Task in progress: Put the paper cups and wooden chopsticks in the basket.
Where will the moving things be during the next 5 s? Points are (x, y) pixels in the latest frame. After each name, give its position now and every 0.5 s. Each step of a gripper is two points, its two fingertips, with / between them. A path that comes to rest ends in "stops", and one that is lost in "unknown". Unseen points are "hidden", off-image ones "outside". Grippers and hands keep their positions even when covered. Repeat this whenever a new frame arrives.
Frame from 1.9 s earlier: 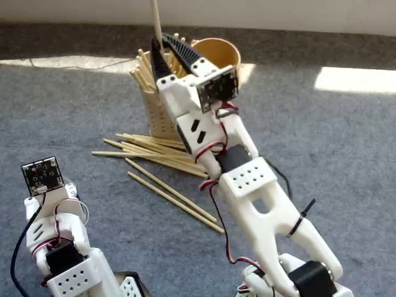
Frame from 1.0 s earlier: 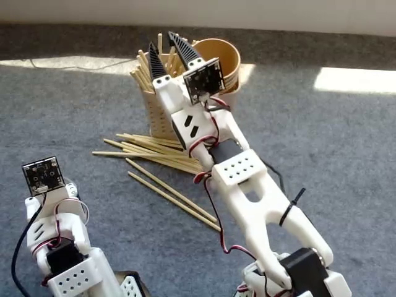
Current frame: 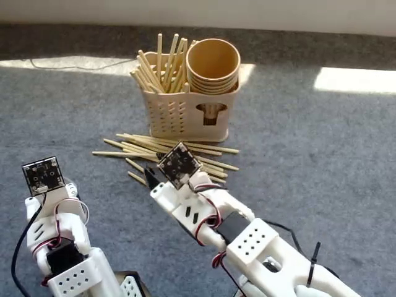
wooden chopstick: (176, 202) (176, 202) hidden (173, 209) (176, 211) (180, 211) (175, 194) (165, 174) (155, 137) (172, 85) (172, 57)
right gripper: (145, 167)/(158, 153) (147, 194)/(160, 180) (158, 200)/(168, 187) (165, 206)/(173, 193) (172, 211)/(177, 202) (177, 212)/(180, 208) (172, 194)/(176, 190) (159, 171)/(164, 166) (149, 134)/(156, 130) (167, 84)/(175, 81) (168, 56)/(176, 52)

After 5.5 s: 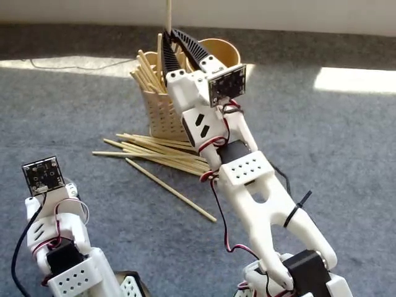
wooden chopstick: (169, 36) (165, 88) stops
wooden chopstick: (171, 189) (171, 189) (171, 189) (171, 190) (171, 192) (179, 203) (189, 214) (187, 210) (184, 205) hidden hidden
left gripper: (64, 199)/(69, 197) (64, 199)/(69, 197) (64, 199)/(69, 197) (64, 199)/(69, 197) (64, 199)/(69, 197) (64, 199)/(69, 197) (64, 199)/(69, 197) (64, 199)/(69, 197) (79, 191)/(84, 190) (98, 202)/(103, 202) (103, 214)/(108, 215)
right gripper: (165, 32)/(172, 29) (176, 49)/(196, 38) (163, 133)/(181, 120) (162, 172)/(178, 158) (167, 196)/(178, 182) (179, 206)/(184, 197) (187, 215)/(190, 210) (185, 212)/(188, 207) (182, 207)/(185, 202) (180, 199)/(184, 195) (180, 185)/(185, 179)

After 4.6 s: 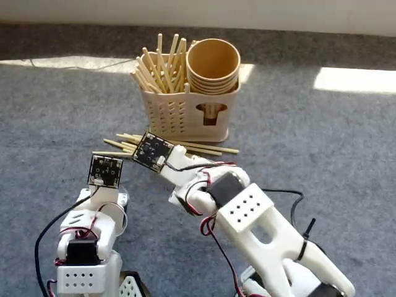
wooden chopstick: hidden hidden (188, 165) (191, 142) (194, 120) (186, 80) (169, 60) (177, 70) (181, 88) (181, 92) (181, 95)
left gripper: (101, 205)/(106, 205) (103, 216)/(108, 217) (105, 225)/(110, 226) stops
right gripper: (180, 198)/(184, 193) (180, 181)/(185, 176) (180, 163)/(187, 157) (183, 139)/(193, 134) (187, 115)/(198, 111) (179, 73)/(191, 70) (162, 54)/(171, 51) (169, 59)/(180, 53) (170, 78)/(186, 68) (168, 106)/(185, 95) (165, 134)/(184, 122)

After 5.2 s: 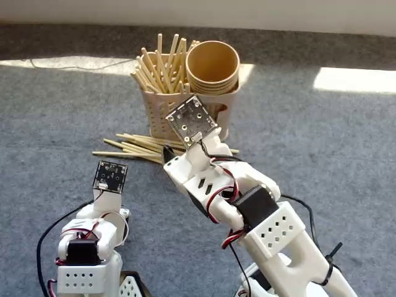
wooden chopstick: (154, 157) (154, 157) (154, 157) (157, 150) (158, 162) (151, 174) stops
wooden chopstick: (174, 165) (174, 165) (174, 165) (173, 168) (173, 170) (180, 199) (181, 209) (181, 211) stops
wooden chopstick: (174, 160) (174, 159) (173, 159) (170, 160) (166, 166) (167, 184) (166, 188) (165, 187) stops
bunch of wooden chopsticks: (179, 149) (179, 149) (179, 149) (176, 152) (178, 156) stops
left gripper: (105, 225)/(110, 226) (105, 225)/(110, 226) (105, 225)/(110, 226) (105, 225)/(110, 226) (105, 225)/(110, 226) (105, 225)/(110, 226) (105, 225)/(110, 226) (105, 225)/(110, 226) (105, 225)/(110, 226) (88, 210)/(93, 210) (77, 200)/(82, 200)
right gripper: (165, 145)/(184, 132) (168, 155)/(186, 139) (171, 166)/(188, 145) (175, 170)/(187, 155) (186, 183)/(194, 172) (199, 199)/(204, 190) (198, 197)/(203, 189) (193, 191)/(198, 183) (188, 185)/(194, 177) (182, 169)/(190, 161) (177, 160)/(187, 152)

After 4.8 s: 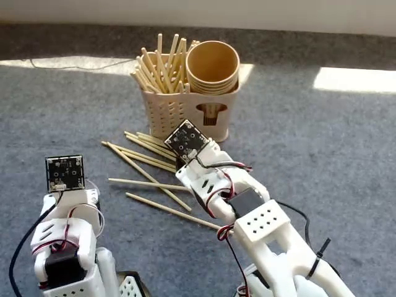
wooden chopstick: (149, 176) (149, 176) (149, 176) (149, 179) (147, 172) (141, 129) (134, 86) (153, 40) (162, 30) (166, 57) (168, 84)
wooden chopstick: (163, 186) (163, 186) (163, 186) hidden hidden hidden (170, 176) stops
left gripper: (78, 200)/(83, 200) (75, 201)/(80, 200) (67, 206)/(72, 204) stops
right gripper: (178, 159)/(187, 152) (174, 167)/(185, 157) (165, 199)/(174, 185) (170, 202)/(176, 193) (172, 197)/(176, 192) (162, 162)/(166, 157) (151, 127)/(157, 123) (158, 75)/(165, 72) (162, 59)/(169, 57) (165, 58)/(178, 51) (170, 65)/(190, 54)

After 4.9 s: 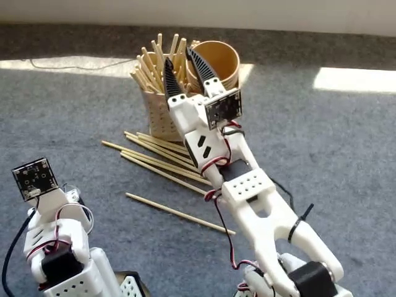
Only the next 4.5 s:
left gripper: (69, 205)/(74, 203) (69, 203)/(74, 200) (69, 203)/(77, 199) (64, 201)/(72, 198) (84, 163)/(91, 163) (116, 182)/(121, 176) (149, 201)/(151, 189) (161, 207)/(162, 194) (167, 210)/(169, 198) (174, 213)/(175, 201)
right gripper: (167, 58)/(187, 46) (183, 93)/(202, 83) (231, 132)/(235, 131) (268, 150)/(272, 150) (277, 185)/(282, 184) (279, 185)/(283, 184) stops

